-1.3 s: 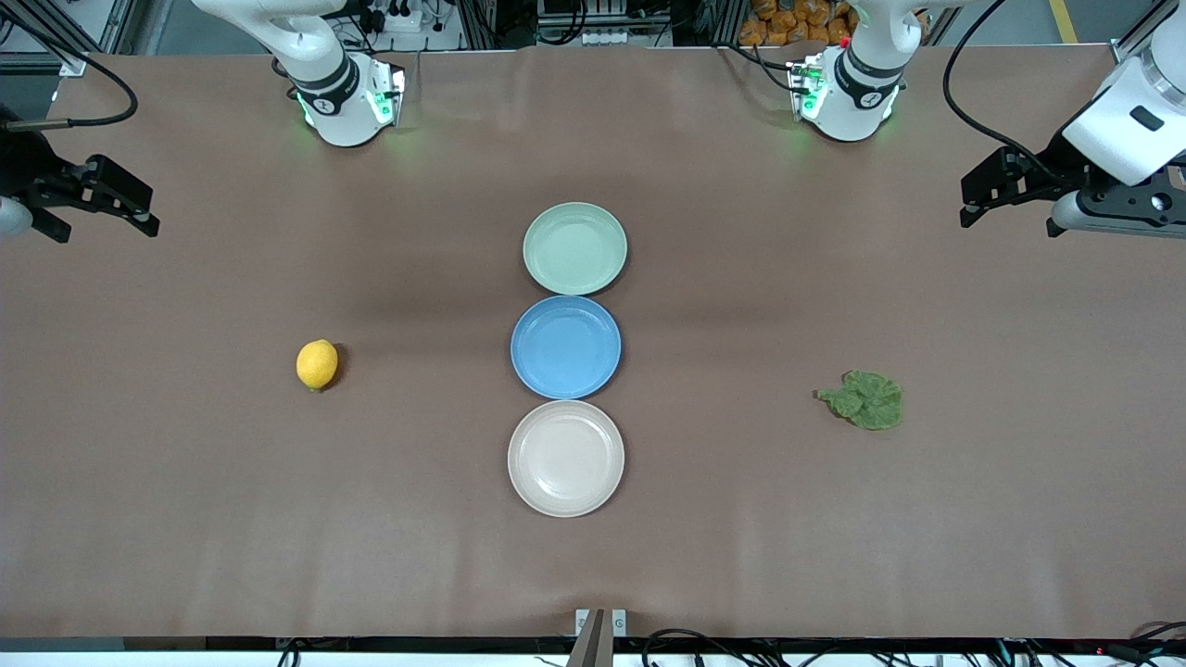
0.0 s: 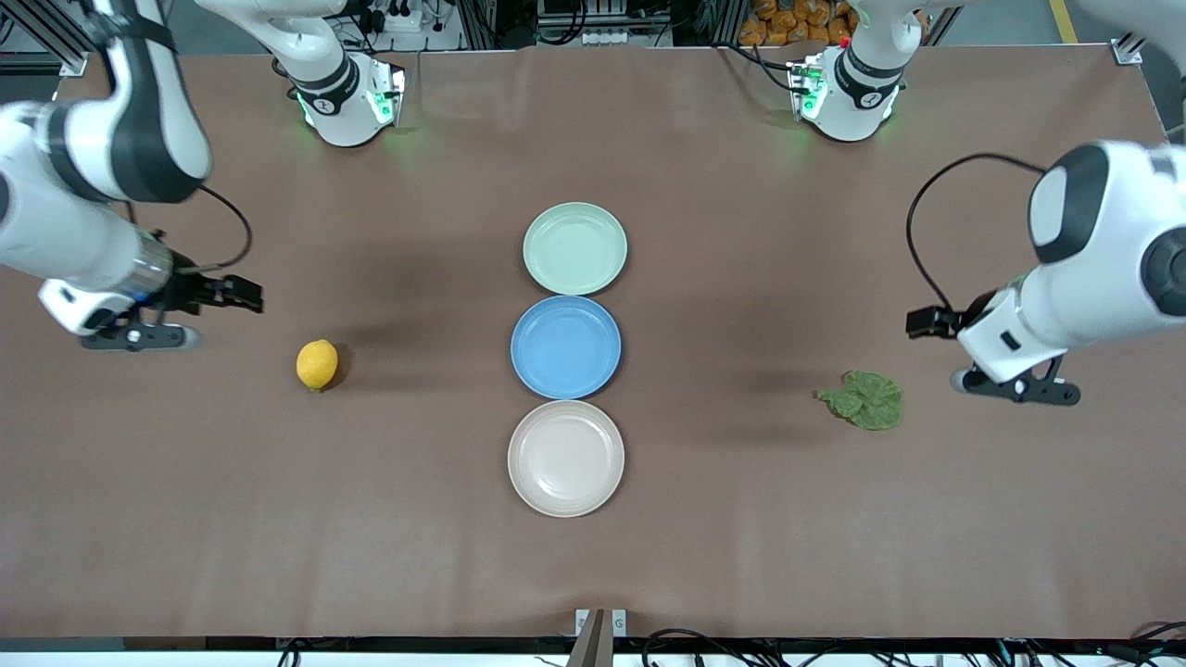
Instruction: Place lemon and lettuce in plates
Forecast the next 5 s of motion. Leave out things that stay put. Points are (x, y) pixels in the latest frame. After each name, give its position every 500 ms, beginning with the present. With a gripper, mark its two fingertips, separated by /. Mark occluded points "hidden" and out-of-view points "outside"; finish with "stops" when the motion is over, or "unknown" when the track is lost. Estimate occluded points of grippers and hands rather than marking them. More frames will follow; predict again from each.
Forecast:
yellow lemon: (317, 365) (317, 365) (317, 365) (317, 365) (316, 365) (326, 374) (377, 384) (443, 397) (506, 418) (555, 435) (558, 439)
robot's left gripper: (913, 335)/(976, 343) (868, 363)/(923, 372) (852, 376)/(905, 385) (837, 386)/(888, 394) (826, 389)/(876, 397) (823, 393)/(872, 400) (819, 401)/(860, 406) (842, 408)/(847, 408) (824, 400)/(826, 400) (787, 359)/(789, 359) (746, 321)/(748, 321)
robot's right gripper: (203, 309)/(261, 307) (263, 327)/(314, 330) (291, 346)/(337, 352) (290, 357)/(337, 362) (292, 362)/(334, 366) (303, 367)/(337, 372) (350, 382)/(383, 392) (443, 387)/(474, 403) (528, 413)/(554, 434) (550, 421)/(576, 442) (544, 425)/(571, 445)

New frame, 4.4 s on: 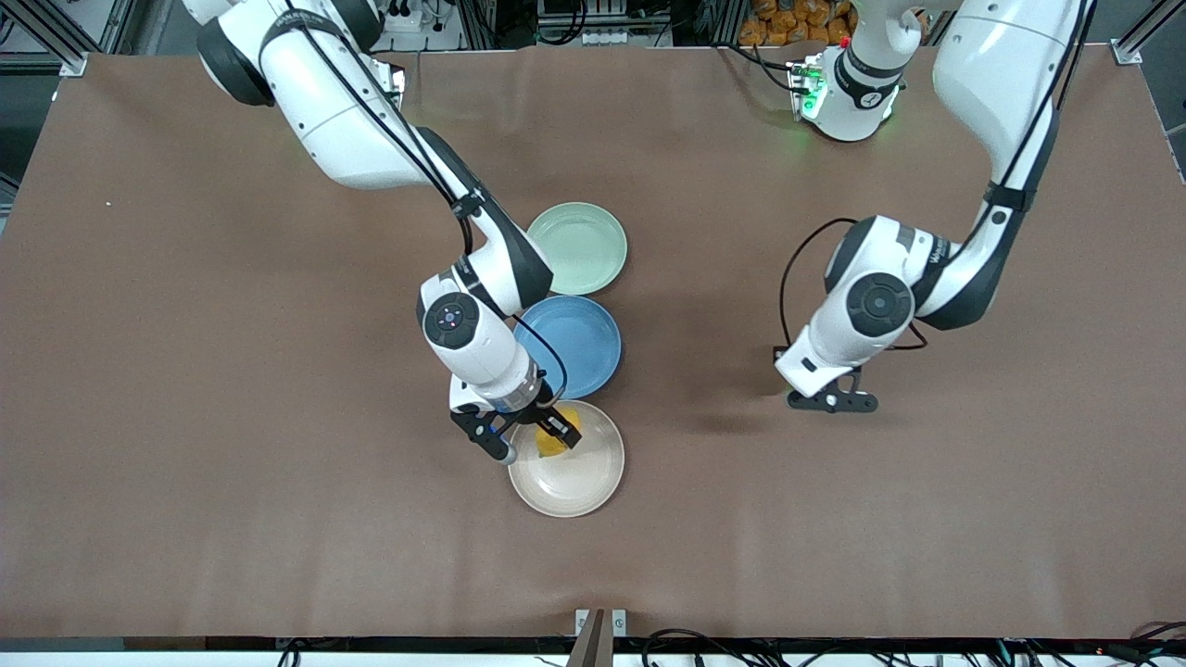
robot's left gripper: (801, 371)/(803, 371) (751, 328)/(753, 328) (715, 295)/(717, 295) (647, 244)/(648, 244) (583, 198)/(584, 197) (570, 239)/(575, 239) (544, 248)/(583, 240) (604, 307)/(654, 287) (729, 354)/(783, 334) (847, 356)/(908, 343) (974, 309)/(1043, 302)
robot's right gripper: (548, 422)/(574, 443) (546, 423)/(572, 443) (519, 435)/(554, 465) (437, 406)/(480, 436) (322, 348)/(377, 364) (265, 319)/(324, 326) (220, 290)/(283, 289) (188, 258)/(254, 255) (162, 254)/(233, 246) (76, 251)/(156, 241) (60, 250)/(141, 241)

